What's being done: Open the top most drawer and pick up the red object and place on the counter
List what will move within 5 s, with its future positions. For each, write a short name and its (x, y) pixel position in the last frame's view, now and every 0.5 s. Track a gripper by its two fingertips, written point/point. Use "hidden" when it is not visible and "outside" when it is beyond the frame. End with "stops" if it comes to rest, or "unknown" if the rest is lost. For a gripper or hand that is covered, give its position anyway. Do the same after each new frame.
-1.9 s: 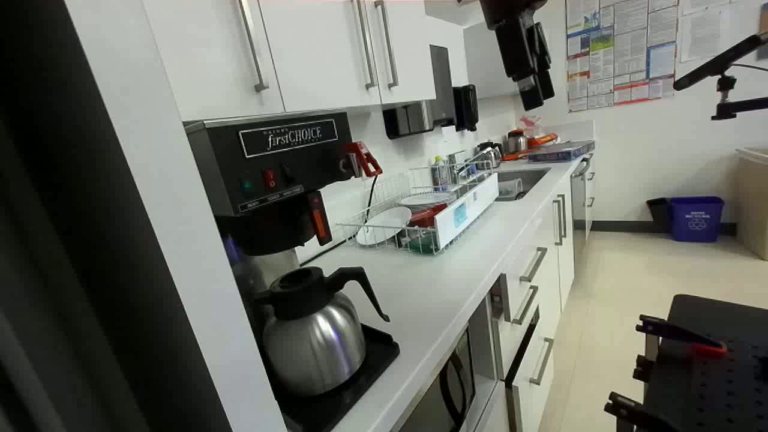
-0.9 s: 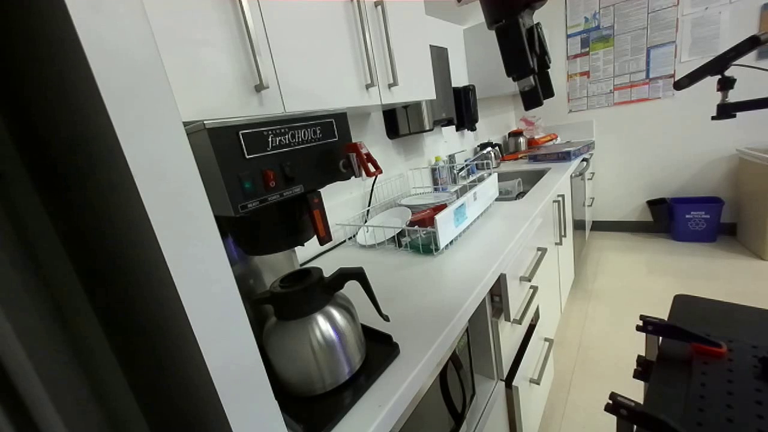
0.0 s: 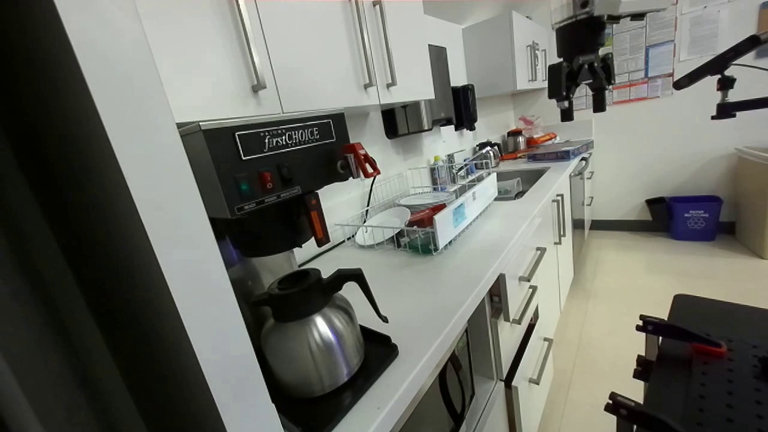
gripper: (596, 114)/(567, 122) (611, 126)/(580, 135) (607, 138)/(574, 143) (619, 188)/(583, 180) (627, 214)/(593, 199) (627, 216)/(593, 201) (617, 223)/(594, 198) (634, 253)/(617, 226) (631, 254)/(614, 227) (614, 269)/(600, 245) (596, 263)/(590, 239)

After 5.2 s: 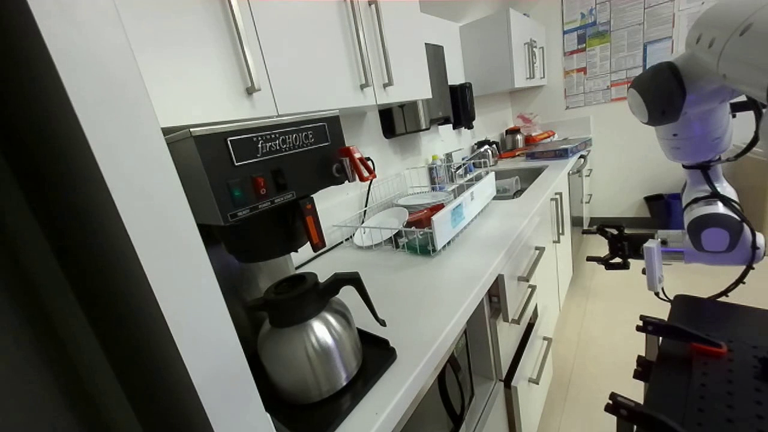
white-fronted wooden drawer: (523, 266) (523, 266) (523, 266) (523, 266) (523, 266) (523, 266) (523, 266) (525, 268) (533, 272) (544, 275) (551, 277)
red round object with knob: hidden hidden hidden hidden hidden hidden hidden hidden (500, 268) (514, 269) (526, 270)
gripper: (586, 258)/(582, 234) (583, 259)/(579, 234) (557, 269)/(555, 244) (544, 274)/(541, 249) (533, 279)/(529, 255) (529, 279)/(526, 266) (526, 274)/(526, 270) (534, 275)/(534, 271) (560, 278)/(561, 274) (588, 281)/(589, 277) (612, 284)/(612, 280)

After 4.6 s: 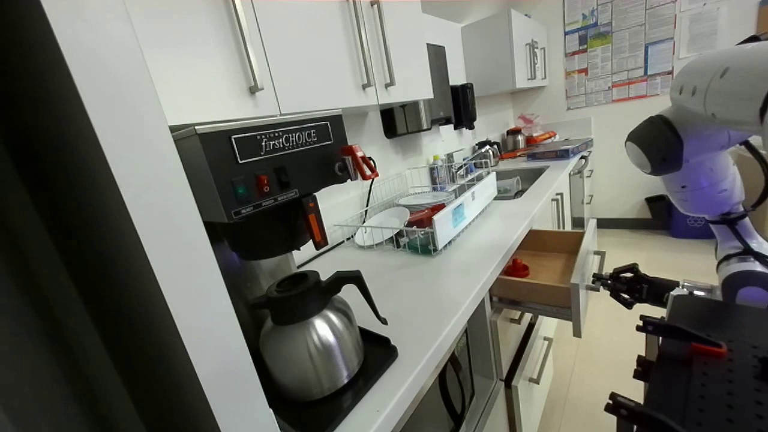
red round object with knob: (517, 269) (529, 270) (535, 271) stops
gripper: (593, 282)/(593, 278) (615, 285)/(615, 279) (630, 281)/(627, 260) (648, 252)/(636, 228) (639, 235)/(622, 213) (646, 236)/(627, 217) (635, 213)/(614, 207) (600, 210)/(586, 216) (580, 217)/(572, 227) (580, 222)/(574, 234) (570, 231)/(566, 244)

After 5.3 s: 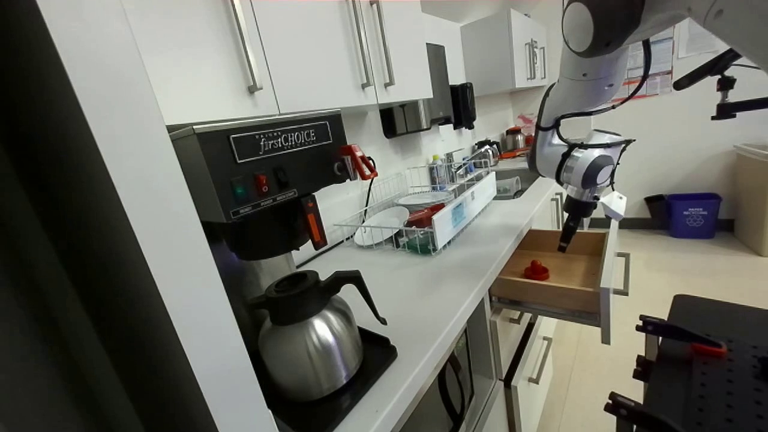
red round object with knob: (536, 271) (536, 271) (536, 271) (536, 271) (536, 271) (536, 270) (545, 264) (561, 236) (548, 212) (509, 213) (498, 229)
gripper: (567, 237)/(562, 250) (560, 244)/(553, 257) (550, 248)/(543, 261) (546, 255)/(539, 268) (544, 260)/(538, 272) (540, 264)/(537, 269) (549, 256)/(546, 262) (565, 229)/(563, 235) (552, 204)/(552, 209) (510, 208)/(511, 213) (500, 223)/(501, 228)

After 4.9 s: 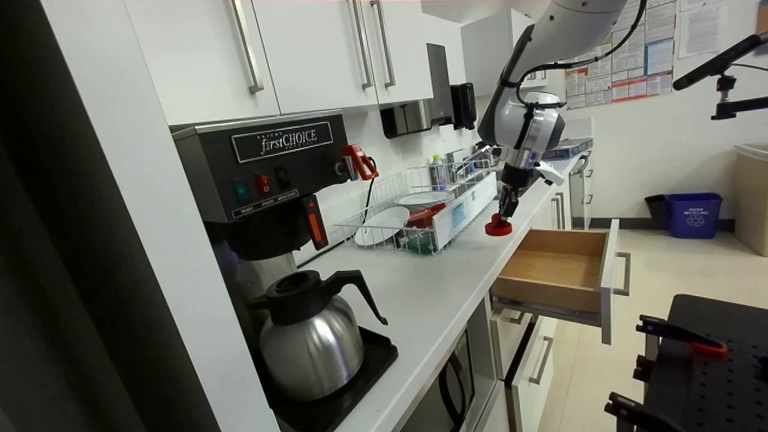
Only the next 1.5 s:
red round object with knob: (498, 227) (496, 240) (486, 242) (485, 242)
gripper: (500, 221)/(501, 226) (498, 236)/(499, 240) (489, 237)/(489, 243) (488, 225)/(488, 237)

